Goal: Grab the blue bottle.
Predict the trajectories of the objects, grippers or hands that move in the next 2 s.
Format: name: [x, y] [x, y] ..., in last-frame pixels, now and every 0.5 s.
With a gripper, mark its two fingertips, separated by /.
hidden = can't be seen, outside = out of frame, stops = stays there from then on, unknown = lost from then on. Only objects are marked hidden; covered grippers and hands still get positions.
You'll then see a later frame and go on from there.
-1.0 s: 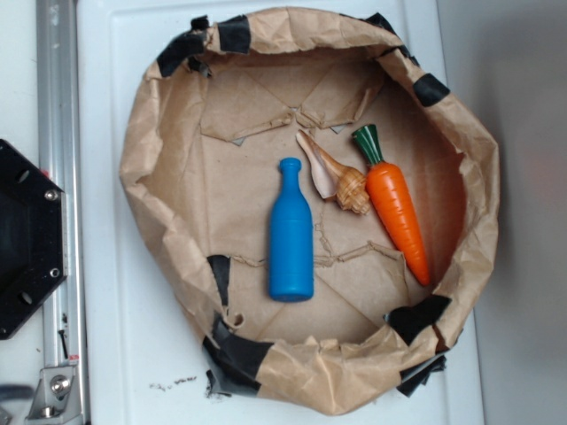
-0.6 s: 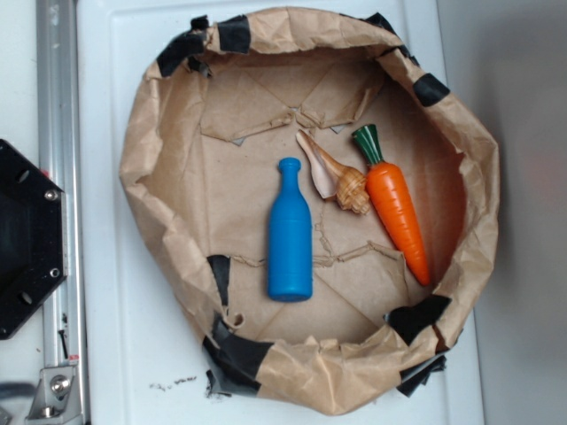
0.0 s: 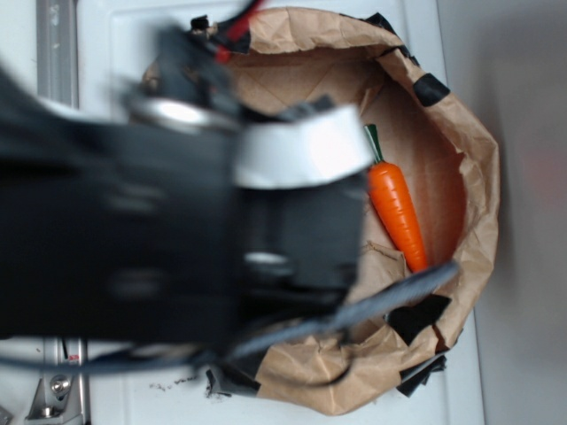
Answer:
blue plastic bottle: hidden hidden [271, 247] [304, 197] [337, 148]
black robot gripper: [323, 283]/[235, 159] [334, 276]/[242, 178] [319, 310]/[237, 228] [328, 246]/[279, 174] [337, 182]/[321, 120]

